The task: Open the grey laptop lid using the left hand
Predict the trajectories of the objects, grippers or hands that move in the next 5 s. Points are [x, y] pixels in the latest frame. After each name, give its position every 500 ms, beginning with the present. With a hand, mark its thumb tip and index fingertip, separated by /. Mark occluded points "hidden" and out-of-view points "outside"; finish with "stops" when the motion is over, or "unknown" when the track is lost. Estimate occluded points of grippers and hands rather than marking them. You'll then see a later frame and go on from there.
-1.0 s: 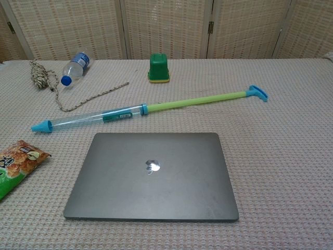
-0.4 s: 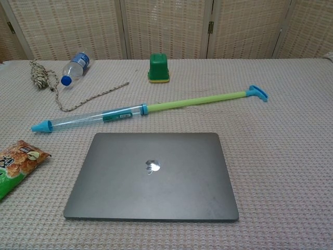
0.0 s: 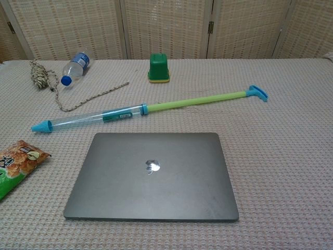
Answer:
grey laptop: [152, 176] [152, 176] [152, 176] [152, 176] [152, 176] [152, 176] [153, 174] [153, 166] [153, 155] [153, 148] [153, 146]
blue and green water squirter: [149, 108] [149, 108] [149, 108] [149, 108] [149, 108] [149, 108] [149, 108] [150, 108] [151, 104] stops
left robot hand: outside outside [75, 184]/[130, 99] [121, 216]/[180, 139] [147, 225]/[198, 154] [151, 227]/[196, 160] [151, 223]/[191, 161] [150, 204]/[184, 156] [146, 168]/[174, 131] [146, 132]/[172, 97] [147, 118]/[173, 83]
right robot hand: outside outside outside outside outside outside outside outside [332, 154]/[316, 108] [313, 191]/[267, 153] [245, 202]/[196, 183]

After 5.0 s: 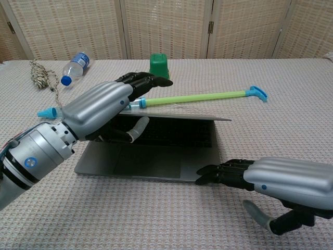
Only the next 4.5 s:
grey laptop: [153, 146] [153, 144] [155, 139] [155, 132] [155, 119] [154, 106] [153, 98] [151, 95] stops
blue and green water squirter: [152, 102] [153, 102] [154, 98] [155, 96] [156, 95] stops
left robot hand: [147, 118]/[173, 83] [149, 113]/[174, 79] [150, 108]/[176, 72] [150, 98]/[174, 64] [146, 73]/[165, 40] [137, 54]/[147, 16] [128, 43]/[131, 7] [117, 39]/[116, 7] [101, 44]/[101, 11] [76, 50]/[79, 11]
right robot hand: [245, 202]/[196, 183] [209, 190]/[167, 177] [204, 190]/[164, 179] [202, 186]/[163, 176] [200, 183]/[162, 172] [198, 180]/[161, 170] [197, 176]/[160, 166] [197, 172]/[161, 163] [196, 170]/[160, 161] [226, 134]/[186, 119]

